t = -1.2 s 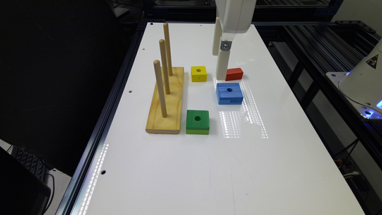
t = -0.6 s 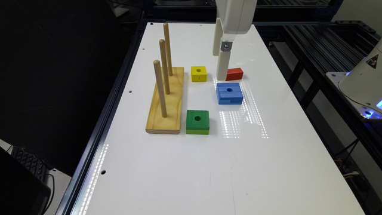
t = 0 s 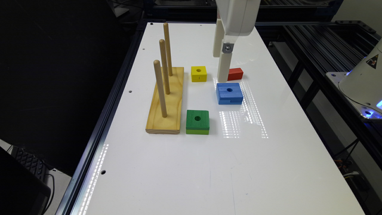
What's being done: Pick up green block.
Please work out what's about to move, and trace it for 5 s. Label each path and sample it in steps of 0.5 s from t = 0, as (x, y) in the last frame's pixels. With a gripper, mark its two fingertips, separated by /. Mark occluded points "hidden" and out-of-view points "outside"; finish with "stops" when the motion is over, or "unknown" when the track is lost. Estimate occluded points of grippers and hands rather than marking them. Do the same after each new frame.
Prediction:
white robot gripper: (222, 81)/(217, 56) (218, 93)/(213, 67) (218, 94)/(213, 67) (213, 101)/(208, 75) (208, 109)/(204, 82) (205, 116)/(201, 89) (205, 121)/(201, 94) (203, 127)/(200, 100) (203, 132)/(200, 105) (202, 132)/(199, 106) (202, 135)/(199, 109)

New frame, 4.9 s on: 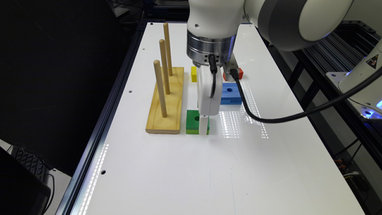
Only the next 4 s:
green block: (198, 122) (198, 122) (198, 122) (199, 123) (198, 122) (199, 111) (200, 99) (201, 92) (205, 77)
white robot gripper: (203, 134)/(200, 108) (196, 137)/(194, 111) (195, 138)/(193, 113) (195, 139)/(193, 115) (195, 137)/(193, 116) (195, 127)/(194, 106) (196, 115)/(194, 94) (196, 109)/(195, 87) (200, 94)/(198, 72)

